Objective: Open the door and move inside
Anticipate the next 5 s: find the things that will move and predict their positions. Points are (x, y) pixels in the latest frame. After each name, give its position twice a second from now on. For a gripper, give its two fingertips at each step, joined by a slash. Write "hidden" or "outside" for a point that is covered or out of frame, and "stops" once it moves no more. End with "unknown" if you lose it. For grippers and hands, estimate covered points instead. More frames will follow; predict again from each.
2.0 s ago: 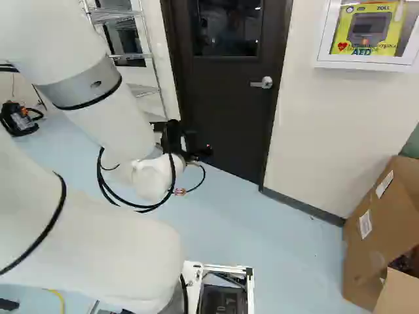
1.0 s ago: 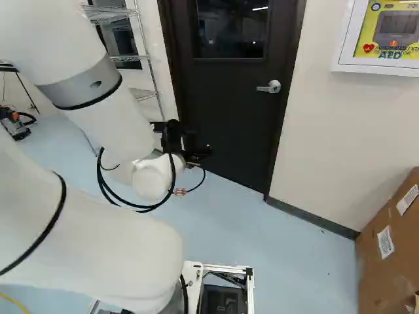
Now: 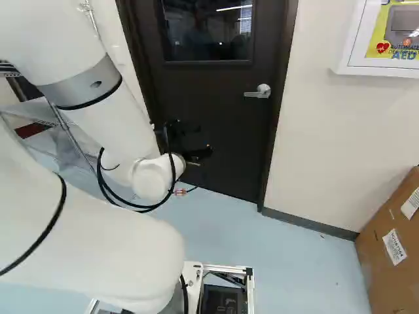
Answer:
dark door with window and lever handle: (209, 96) (191, 99) (170, 102) (159, 104) stops
black robot gripper: (209, 147)/(194, 143) (209, 147)/(194, 143) (209, 147)/(194, 143) (209, 147)/(194, 143) (209, 146)/(194, 142) (210, 141)/(194, 137) (210, 133)/(194, 129) (210, 123)/(194, 119) (210, 113)/(194, 109) (210, 103)/(194, 100) (209, 93)/(193, 90)

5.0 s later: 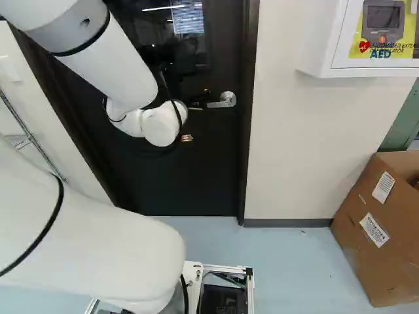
black robot gripper: (209, 93)/(193, 90) (208, 84)/(192, 82) (209, 89)/(193, 86) (210, 97)/(195, 94) (210, 104)/(196, 102) (211, 111)/(196, 109) (211, 116)/(197, 113) (212, 118)/(197, 115) (213, 111)/(198, 109) (214, 102)/(198, 99) (214, 93)/(198, 90)

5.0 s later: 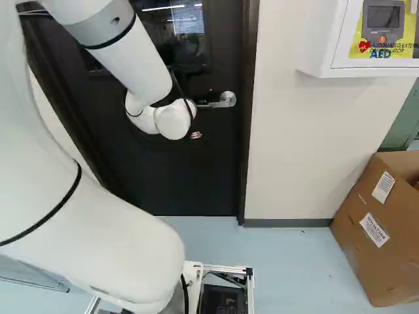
dark door with window and lever handle: (160, 105) (160, 105) (160, 105) (160, 105) (160, 104) (160, 103) (160, 102) (158, 101) (157, 99) (156, 98) (154, 96)
black robot gripper: (214, 93)/(198, 90) (217, 94)/(202, 92) (217, 101)/(203, 98) (218, 108)/(204, 105) (219, 114)/(205, 111) (218, 119)/(205, 116) (212, 119)/(200, 116) (208, 116)/(196, 114) (204, 114)/(193, 112) (200, 113)/(190, 111) (198, 112)/(188, 110)

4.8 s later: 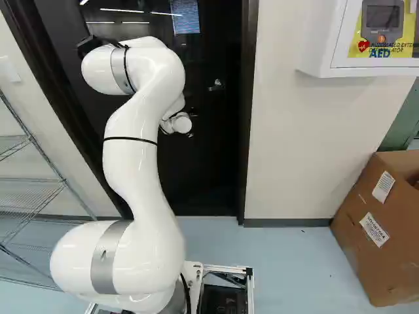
black robot gripper: (199, 113)/(189, 110) (196, 112)/(187, 109) (197, 112)/(187, 109) (202, 112)/(191, 109) (205, 113)/(194, 110) (208, 114)/(196, 111) (209, 117)/(197, 114) (210, 120)/(197, 117) (211, 124)/(198, 121) (212, 128)/(198, 126) (213, 133)/(199, 131)

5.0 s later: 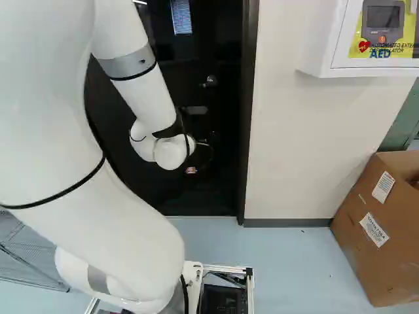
dark door with window and lever handle: (151, 95) (151, 95) (151, 95) (151, 95) (154, 96) (156, 97) (148, 100) (132, 104) (117, 110) (106, 117) (104, 124)

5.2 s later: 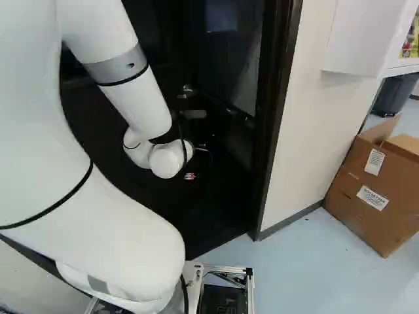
dark door with window and lever handle: (105, 126) (106, 129) (106, 129) (106, 129) (106, 129) (106, 129) (106, 129) (105, 128) (102, 128) (98, 127) (93, 127)
black robot gripper: (215, 138)/(200, 135) (215, 138)/(200, 135) (211, 136)/(196, 133) (207, 133)/(193, 130) (202, 130)/(187, 128) (195, 128)/(181, 126) (189, 125)/(175, 124) (182, 123)/(169, 123) (175, 122)/(162, 122) (168, 121)/(156, 121) (162, 120)/(150, 121)

